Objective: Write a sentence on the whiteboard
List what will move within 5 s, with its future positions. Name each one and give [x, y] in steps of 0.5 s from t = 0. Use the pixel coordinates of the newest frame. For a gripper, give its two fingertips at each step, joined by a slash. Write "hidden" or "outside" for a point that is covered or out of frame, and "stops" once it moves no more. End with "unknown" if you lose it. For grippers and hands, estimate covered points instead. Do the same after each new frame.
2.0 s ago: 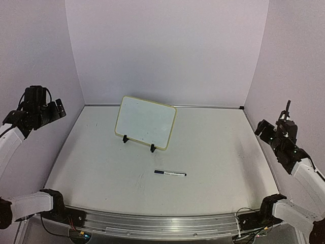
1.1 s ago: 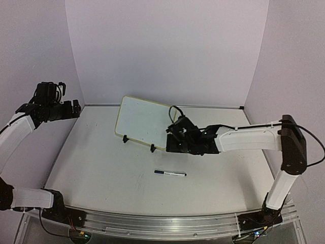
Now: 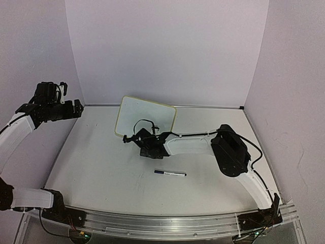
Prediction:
yellow-framed whiteboard: [146, 123] [145, 123] [145, 123] [155, 129] [163, 133] stops
left gripper: [83, 107]/[72, 107] [83, 107]/[72, 107] [84, 107]/[72, 107] [84, 107]/[73, 108] [86, 109]/[75, 109] [88, 111]/[77, 111] [90, 112]/[79, 112] [91, 113]/[80, 112] [91, 113]/[80, 112] [96, 115]/[85, 114] [106, 119]/[96, 117]
right gripper: [147, 151]/[153, 145] [151, 150]/[153, 146] [153, 150]/[154, 146] [169, 155]/[170, 150] [179, 161]/[181, 156] [179, 166]/[182, 160] [178, 175]/[180, 168] [178, 177]/[180, 171] [176, 177]/[178, 172] [173, 177]/[175, 174] [170, 178]/[171, 176]

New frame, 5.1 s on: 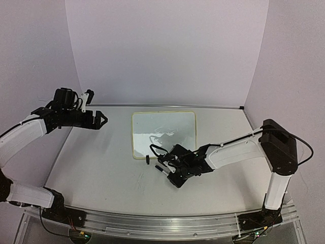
white marker pen: [169, 175] [165, 154] [149, 148] [148, 145] [147, 146] [148, 141] [151, 128] [157, 123] stops
dark blue marker cap: [159, 168] [157, 145] [138, 138] [138, 134] [137, 135] [136, 130] [138, 118] [141, 112] stops
left gripper: [107, 119]/[97, 117] [120, 123]/[114, 121] [136, 130]/[134, 129] [137, 133]/[136, 131] [137, 135]/[136, 134] [138, 130]/[137, 128] [139, 117]/[138, 115] [141, 111]/[140, 110] stops
right gripper: [169, 178]/[171, 176] [169, 160]/[171, 158] [153, 155]/[155, 153] [152, 151]/[153, 149] [150, 152]/[153, 150] [154, 148]/[159, 146] [164, 136]/[169, 134] [158, 126]/[163, 124] [153, 124]/[159, 122] [153, 120]/[156, 121] [150, 120]/[153, 120]

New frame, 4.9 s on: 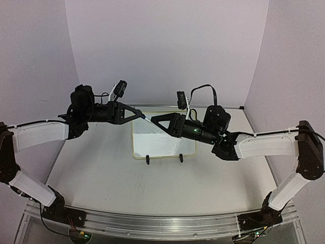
white marker pen: [156, 125] [155, 122] [155, 122] [155, 121] [155, 121] [164, 120] [177, 119] [196, 124] [200, 132] [197, 136] [196, 139]
dark blue marker cap: [141, 115] [139, 113] [140, 113] [140, 112] [140, 112] [133, 109] [122, 106] [114, 133] [118, 164] [124, 174] [129, 173]
left gripper: [142, 114]/[141, 112] [140, 112]/[139, 110] [140, 112]/[139, 111] [141, 112]/[140, 110] [141, 111]/[140, 110] [134, 109]/[133, 107] [122, 105]/[121, 104] [115, 132]/[114, 131] [119, 163]/[118, 161] [128, 173]/[126, 170] [136, 172]/[132, 168]
right gripper: [151, 119]/[154, 120] [149, 121]/[151, 120] [149, 121]/[151, 119] [150, 120]/[152, 119] [150, 120]/[152, 118] [160, 120]/[161, 118] [175, 120]/[176, 118] [193, 125]/[194, 123] [197, 132]/[199, 130] [194, 136]/[196, 135] [193, 139]/[194, 138]

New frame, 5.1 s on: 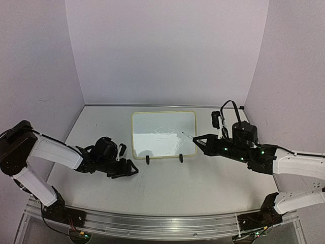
white marker pen: [196, 139] [196, 139] [194, 139] [190, 140] [188, 142] [188, 142] [187, 143] [176, 140] [160, 136] [148, 134] [145, 133]
left gripper: [138, 172]/[134, 168] [133, 153]/[125, 149] [131, 126]/[124, 123] [134, 123]/[128, 120] [136, 121]/[132, 119] [135, 125]/[134, 123] [133, 131]/[132, 130] [131, 135]/[131, 133] stops
right gripper: [193, 140]/[194, 138] [193, 139]/[194, 138] [192, 140]/[193, 138] [188, 141]/[190, 139] [186, 143]/[188, 141] [186, 143]/[187, 141] [185, 143]/[186, 142] [174, 141]/[175, 139] [157, 138]/[159, 135] [146, 135]/[147, 133] [142, 134]/[144, 132]

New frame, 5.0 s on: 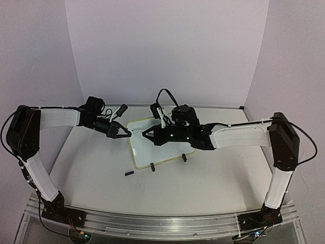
white marker pen: [145, 133] [144, 133] [144, 137] [147, 144] [151, 143] [151, 140] [150, 137] [149, 140] [150, 142] [151, 142] [150, 139]
right gripper: [142, 134]/[144, 132] [142, 134]/[143, 133] [142, 138]/[144, 136] [145, 145]/[147, 143] [149, 143]/[151, 142] [149, 140]/[150, 139] [148, 138]/[149, 136] [147, 140]/[149, 138] [148, 143]/[150, 141] [149, 142]/[150, 141] [148, 139]/[149, 137]

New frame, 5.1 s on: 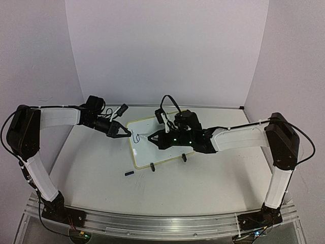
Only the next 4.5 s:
white marker pen: [150, 138] [150, 138] [150, 136] [150, 135] [151, 140] [153, 142] [154, 138] [155, 135] [157, 137] [157, 139]
right gripper: [148, 139]/[149, 137] [148, 138]/[149, 136] [148, 137]/[150, 135] [148, 136]/[150, 133] [149, 140]/[151, 138] [151, 143]/[152, 141] [151, 139]/[153, 137] [153, 136]/[154, 134] [155, 138]/[156, 136] [155, 139]/[156, 137]

